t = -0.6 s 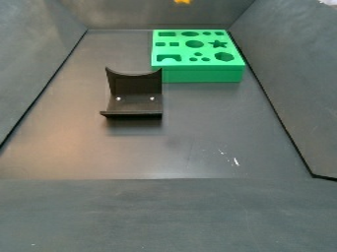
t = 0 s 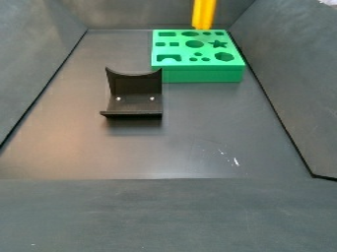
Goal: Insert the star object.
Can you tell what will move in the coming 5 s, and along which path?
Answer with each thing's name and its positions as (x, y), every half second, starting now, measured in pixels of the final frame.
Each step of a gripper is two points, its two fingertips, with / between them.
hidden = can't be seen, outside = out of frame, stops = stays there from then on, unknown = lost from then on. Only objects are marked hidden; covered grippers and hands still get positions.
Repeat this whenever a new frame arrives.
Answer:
yellow star-shaped peg: (204, 13) (214, 16) (225, 20) (227, 22) (224, 22) (224, 22) (223, 22) stops
robot gripper: outside outside outside outside outside outside outside outside outside (218, 1)/(237, 1) (216, 12)/(234, 11)

